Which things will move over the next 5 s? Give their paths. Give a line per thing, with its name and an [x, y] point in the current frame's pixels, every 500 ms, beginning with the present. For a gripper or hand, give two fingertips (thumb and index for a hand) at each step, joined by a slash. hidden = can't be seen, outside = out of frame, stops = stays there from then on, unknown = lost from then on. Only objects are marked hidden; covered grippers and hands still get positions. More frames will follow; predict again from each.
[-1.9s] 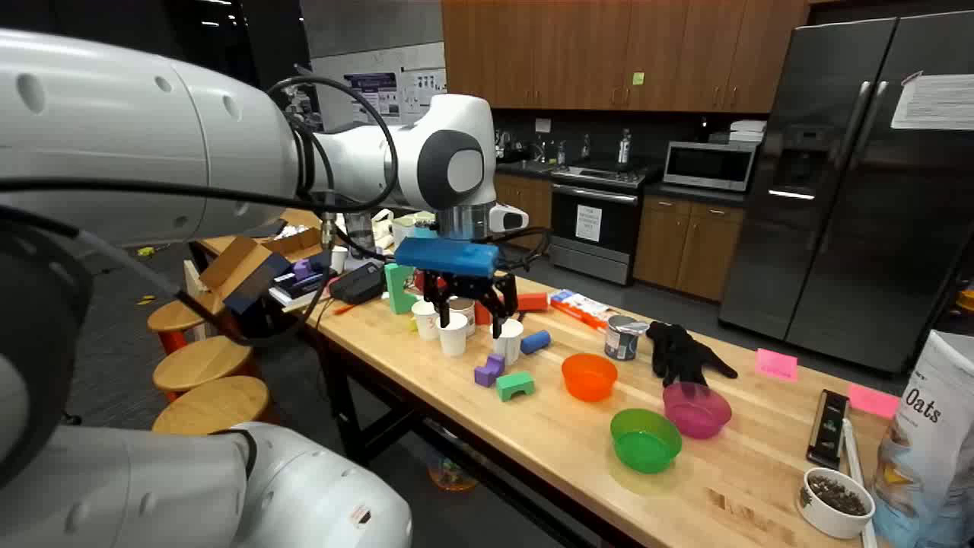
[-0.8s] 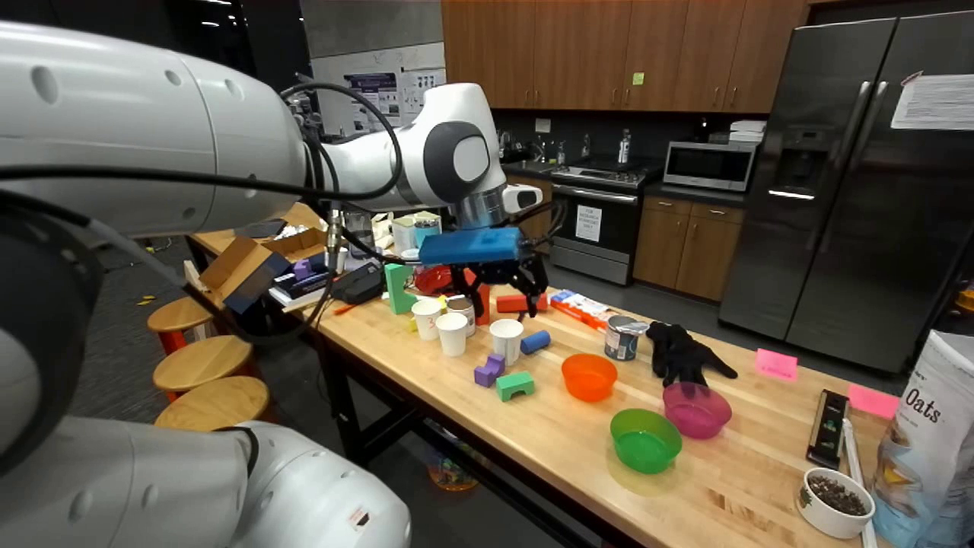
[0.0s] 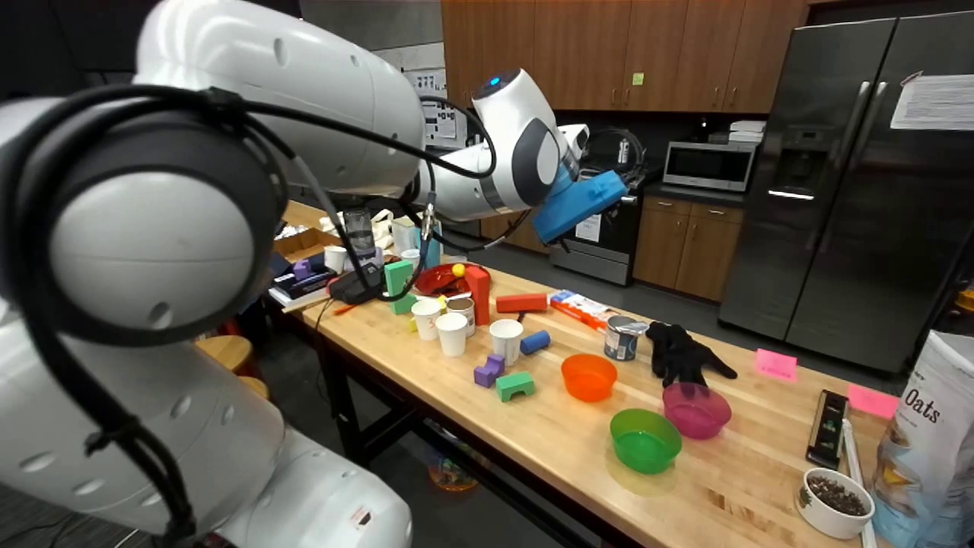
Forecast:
gripper: [612, 227]/[571, 250] [582, 226]/[546, 246] [556, 251]/[519, 264] [553, 270]/[517, 280] [548, 266]/[515, 277] [547, 268]/[515, 279] [524, 281]/[494, 288] [522, 301]/[494, 305] [525, 311]/[496, 312] [529, 330]/[496, 328] [532, 333]/[497, 329]

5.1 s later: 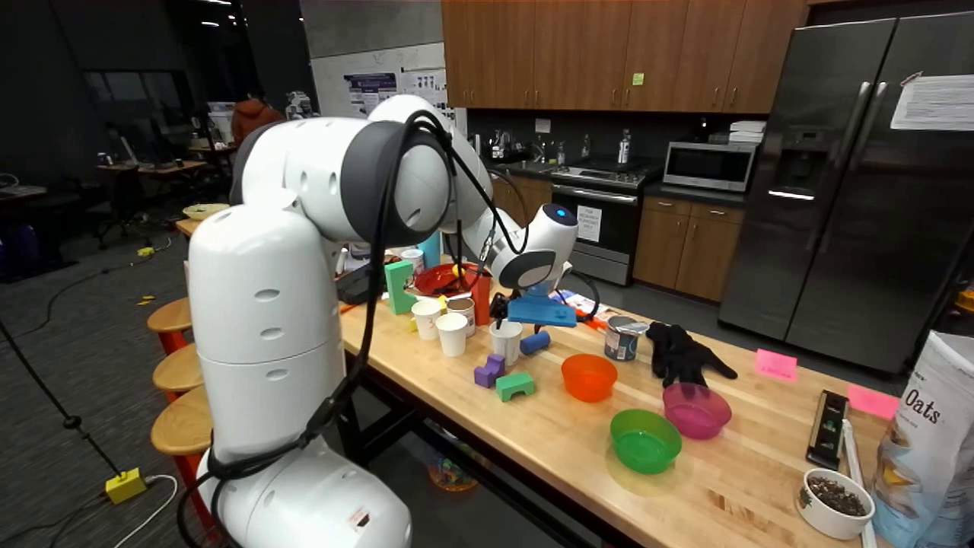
white paper cup: [507, 341] [507, 341] [505, 341] [511, 335] [522, 321] [511, 300] [500, 279] [489, 259] [472, 268] [457, 279] [451, 294]
gripper: [534, 331]/[499, 328] [536, 327]/[502, 323] [533, 338]/[503, 334] [530, 337]/[520, 336] [534, 320]/[533, 320] [538, 286]/[537, 286] [519, 257]/[518, 257] [499, 253]/[498, 253] [478, 257]/[477, 258] [467, 276]/[466, 276] [461, 290]/[461, 290]

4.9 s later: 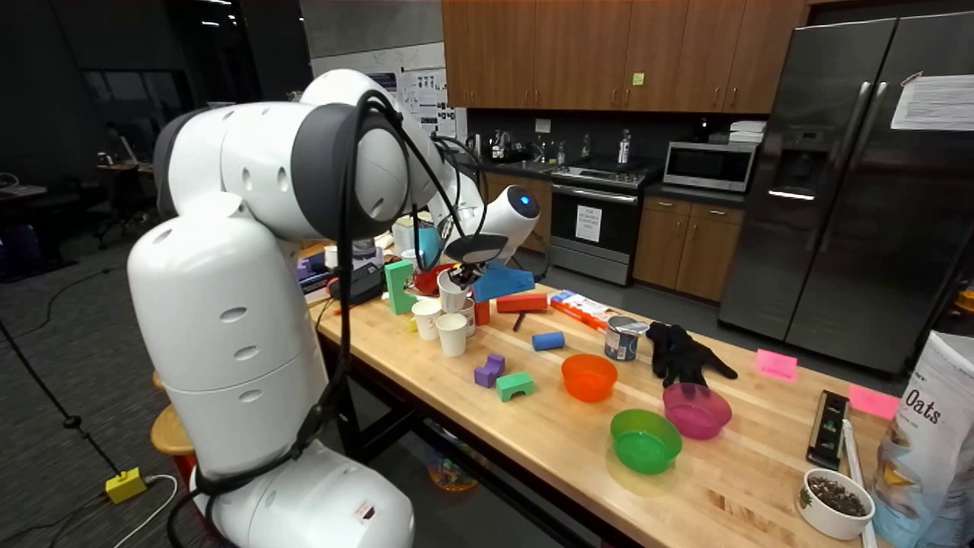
white paper cup: [452, 292] [447, 299] [447, 303] [450, 307] [453, 310] [453, 312] [451, 332] stops
gripper: [463, 288]/[462, 288] [459, 295]/[458, 295] [459, 301]/[459, 301] [464, 309]/[463, 309] [466, 311]/[465, 311] [466, 312]/[465, 312] [473, 314]/[457, 313] [481, 314]/[449, 311] [482, 320]/[449, 316] [482, 325]/[450, 321] [484, 330]/[452, 324]

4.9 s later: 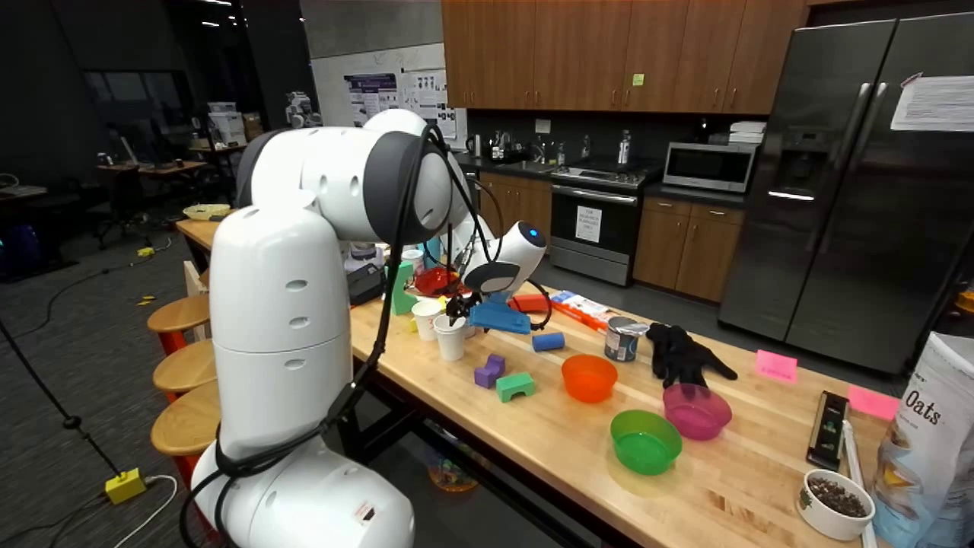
white paper cup: [450, 335] [455, 331] [460, 328] [465, 323] [470, 302] [474, 281] [467, 265] [461, 259] [462, 259] [458, 258] [451, 263]
white paper cup: [450, 339] [455, 336] [460, 333] [465, 329] [471, 308] [476, 287] [468, 271] [463, 265] [463, 265] [459, 264] [452, 268]
gripper: [484, 330]/[452, 324] [483, 329]/[458, 325] [476, 326]/[469, 325] [477, 319]/[476, 318] [484, 295]/[482, 295] [486, 270]/[484, 271] [475, 254]/[473, 254] [467, 249]/[465, 250] [466, 247]/[465, 248] [464, 248]/[463, 249] [454, 245]/[454, 246]

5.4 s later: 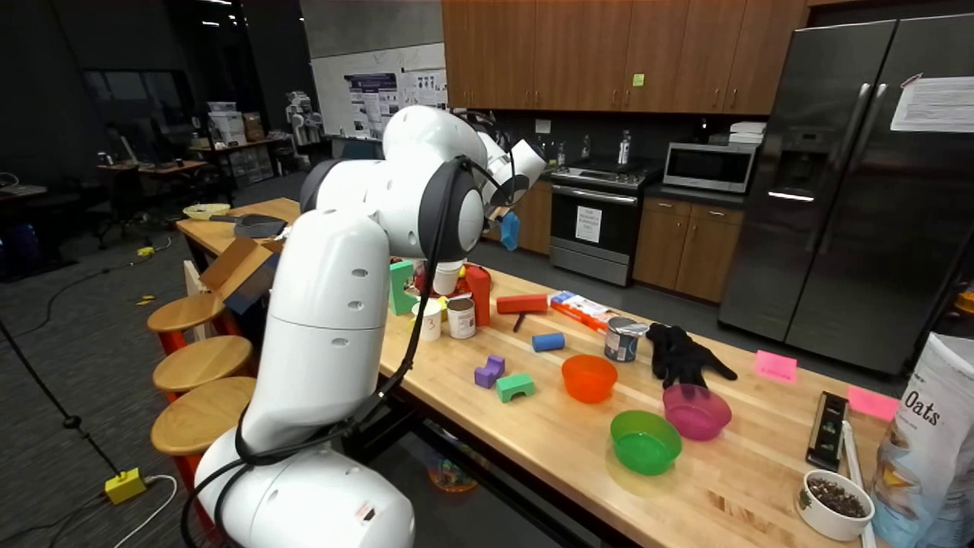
white paper cup: [446, 271] [444, 283] [446, 279] [440, 271] hidden hidden hidden hidden hidden hidden [450, 314]
white paper cup: [446, 276] [443, 287] [444, 283] [438, 276] hidden hidden hidden hidden hidden hidden [450, 320]
white paper cup: [428, 320] [428, 320] [428, 320] [428, 320] [428, 320] [428, 320] [428, 320] [431, 320] [436, 321] [443, 323] [450, 324]
gripper: [446, 259]/[445, 260] [447, 273]/[447, 274] [449, 266]/[448, 267] [440, 258]/[439, 259] [428, 265]/[428, 266] [428, 273]/[428, 274] [434, 273]/[434, 274] [439, 277]/[439, 278] [441, 280]/[441, 280] [446, 282]/[445, 283] [451, 278]/[451, 278]

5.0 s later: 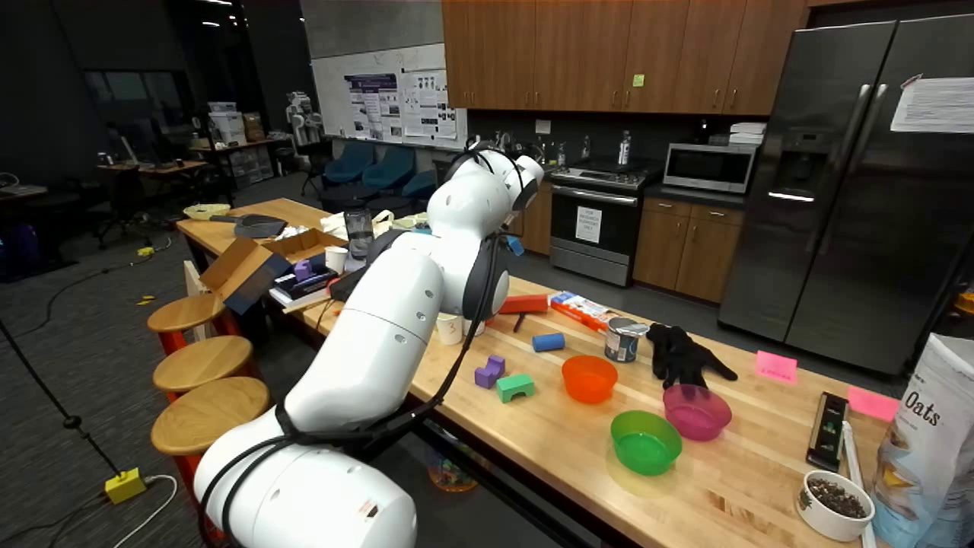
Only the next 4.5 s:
hand on the right: outside outside [839, 215]/[829, 222] [812, 211]/[804, 217] [874, 215]/[866, 221] outside outside outside outside outside
gripper: [451, 278]/[451, 278] [452, 279]/[452, 279] [452, 277]/[451, 281] [456, 271]/[455, 278] [469, 260]/[465, 270] [480, 252]/[470, 260] [476, 263]/[461, 265] [488, 264]/[469, 266] stops

